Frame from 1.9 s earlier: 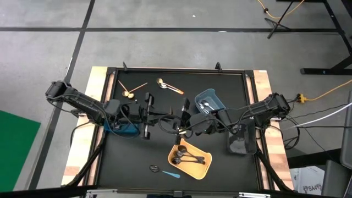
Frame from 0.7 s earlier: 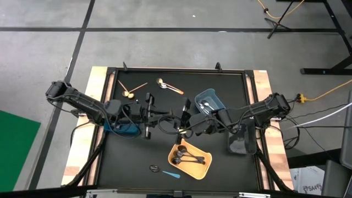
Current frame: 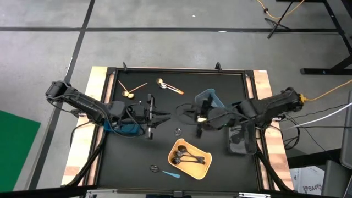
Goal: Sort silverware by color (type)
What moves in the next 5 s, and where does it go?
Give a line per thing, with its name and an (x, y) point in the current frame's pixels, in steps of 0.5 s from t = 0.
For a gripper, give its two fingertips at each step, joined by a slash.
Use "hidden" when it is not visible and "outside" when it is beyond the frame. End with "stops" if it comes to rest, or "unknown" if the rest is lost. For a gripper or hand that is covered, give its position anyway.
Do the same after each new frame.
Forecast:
gold spoon: hidden (225, 117) (233, 125) hidden hidden hidden hidden hidden hidden hidden hidden
right gripper: (185, 112)/(184, 114) (223, 116)/(222, 118) (232, 123)/(230, 125) (236, 128)/(234, 130) (239, 131)/(237, 133) (240, 133)/(238, 135) (241, 133)/(238, 135) (240, 132)/(236, 135) (240, 131)/(235, 135) (241, 131)/(236, 135) (237, 128)/(232, 132)

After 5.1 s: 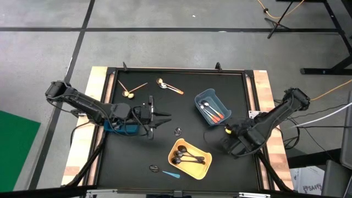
left gripper: (172, 114)/(172, 119) (163, 110)/(163, 114) (157, 106)/(157, 110) (154, 104)/(155, 108) (153, 102)/(154, 106) (153, 101)/(153, 105) (156, 98)/(156, 102) (162, 92)/(160, 96) (167, 87)/(163, 93) stops
right gripper: (237, 127)/(232, 131) (212, 111)/(208, 116) (192, 99)/(189, 104) (181, 91)/(177, 96) (175, 88)/(170, 92) (173, 87)/(169, 92) (174, 87)/(170, 92) (176, 87)/(172, 91) (179, 86)/(175, 91) (181, 86)/(178, 91) (184, 87)/(180, 91)

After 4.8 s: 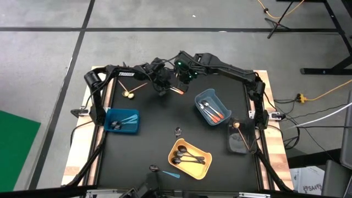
orange-handled spoon: (172, 89) (172, 89) (172, 89) (173, 90) (181, 93) (189, 96) (196, 98) (197, 96) (197, 96) (200, 95) (207, 97)
left gripper: (167, 85)/(164, 91) (167, 86)/(165, 91) (167, 87)/(166, 91) (167, 89)/(167, 91) (175, 91)/(175, 93) (184, 93)/(183, 96) (191, 95)/(190, 97) (192, 93)/(191, 95) stops
right gripper: (182, 86)/(178, 91) (188, 88)/(184, 92) (193, 90)/(189, 94) (199, 91)/(195, 96) (199, 93)/(195, 98) (199, 96)/(195, 100) (199, 97)/(196, 101) (199, 95)/(196, 99) (198, 95)/(197, 98) (200, 95)/(199, 97) (206, 96)/(205, 98)

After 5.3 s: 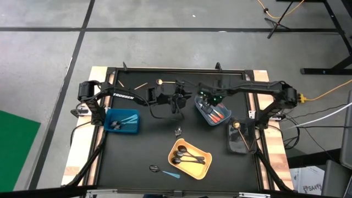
orange-handled spoon: (213, 101) (213, 105) (213, 108) stops
left gripper: (193, 93)/(191, 97) (193, 99)/(192, 103) (193, 106)/(192, 110) (193, 109)/(191, 113) (190, 108)/(189, 112) (184, 98)/(181, 103) (168, 83)/(164, 88) (165, 80)/(163, 86) (166, 81)/(164, 85) (164, 81)/(164, 84) (168, 86)/(167, 88)
right gripper: (211, 99)/(210, 101) (211, 102)/(209, 105) (211, 106)/(209, 108) (212, 102)/(209, 105) (214, 86)/(210, 90) (215, 76)/(210, 80) (211, 80)/(206, 84) (208, 82)/(203, 86) (208, 82)/(203, 86) (208, 82)/(203, 86) (204, 87)/(200, 92)

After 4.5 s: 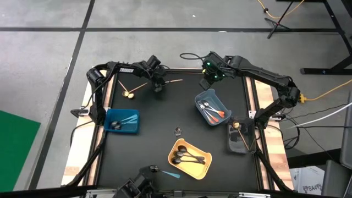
gold spoon: (170, 82) (172, 86) (175, 91) (179, 95) (184, 97) (186, 98) (186, 98) (186, 98) hidden hidden hidden
left gripper: (164, 81)/(164, 84) (168, 86)/(167, 88) (171, 90)/(170, 93) (175, 94)/(174, 96) (180, 97)/(179, 99) (183, 99)/(182, 101) (184, 99)/(182, 101) (184, 99)/(181, 102) stops
right gripper: (208, 82)/(203, 86) (204, 87)/(200, 92) (200, 92)/(197, 97) (195, 96)/(193, 102) (187, 98)/(187, 104) (185, 98)/(186, 103) (186, 98)/(186, 101) (186, 98)/(186, 101) (189, 100)/(189, 102) (193, 102)/(193, 104) (213, 114)/(213, 116)

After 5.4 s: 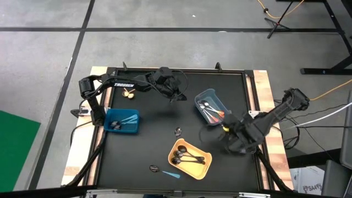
left gripper: (187, 98)/(182, 101) (188, 101)/(182, 103) (177, 93)/(172, 98) (161, 86)/(156, 92) (141, 81)/(135, 84) (130, 80)/(122, 82) (127, 83)/(120, 84) (127, 84)/(120, 86) (128, 87)/(121, 88) (131, 90)/(123, 92) (129, 91)/(122, 93)
right gripper: (231, 125)/(229, 127) (239, 135)/(237, 137) stops

